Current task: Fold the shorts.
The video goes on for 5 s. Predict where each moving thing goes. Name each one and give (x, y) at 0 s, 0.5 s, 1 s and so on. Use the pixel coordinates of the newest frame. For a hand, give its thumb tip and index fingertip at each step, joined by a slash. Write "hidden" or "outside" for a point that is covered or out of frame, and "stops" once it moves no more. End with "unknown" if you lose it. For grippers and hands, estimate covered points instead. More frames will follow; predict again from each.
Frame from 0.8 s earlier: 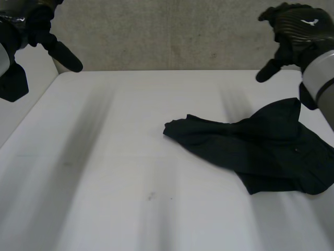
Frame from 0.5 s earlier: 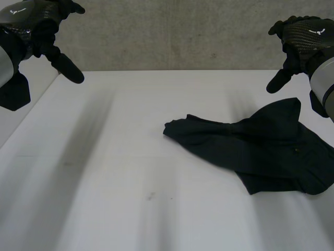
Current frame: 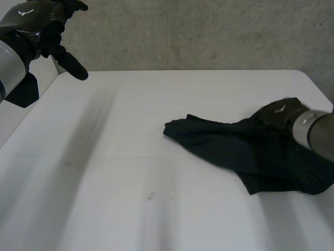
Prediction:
dark shorts: (262, 149) (218, 160) (195, 168) (199, 170) (192, 176) (176, 186) (176, 186) (176, 167) (172, 82) (173, 89) (173, 138)
left robot hand: (84, 76)/(86, 8) (87, 92)/(90, 29) (104, 116)/(115, 66) (134, 141)/(150, 111) (135, 148)/(148, 128) (112, 159)/(131, 135) (122, 148)/(138, 109) (119, 121)/(127, 102) outside (111, 158)/(117, 141) (115, 151)/(122, 134)
right robot hand: (258, 145)/(252, 123) (182, 175)/(169, 160) (174, 188)/(158, 167) (240, 176)/(226, 145) (253, 170)/(239, 145) (245, 170)/(228, 140) (225, 168)/(211, 131) (226, 130)/(218, 108) outside (219, 158)/(210, 143) (222, 169)/(213, 154)

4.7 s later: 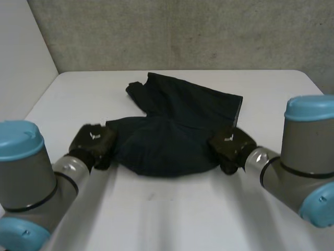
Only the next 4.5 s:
dark shorts: (175, 128) (172, 145) (169, 163) (165, 172) (162, 172) (162, 161) (169, 151) (177, 139) (181, 126) (182, 123)
left robot hand: (111, 158)/(117, 141) (119, 146)/(126, 129) (127, 133)/(135, 117) (120, 130)/(127, 115) (106, 130)/(114, 97) (104, 198)/(118, 167) (112, 178)/(124, 153) (124, 138)/(133, 118) (143, 112)/(151, 82) (128, 111)/(139, 75)
right robot hand: (219, 158)/(210, 143) (223, 176)/(215, 162) (228, 194)/(219, 180) (232, 205)/(223, 191) (231, 197)/(221, 182) (222, 165)/(214, 146) (225, 149)/(218, 130) (230, 135)/(224, 114) (231, 111)/(223, 80) (234, 126)/(228, 102)

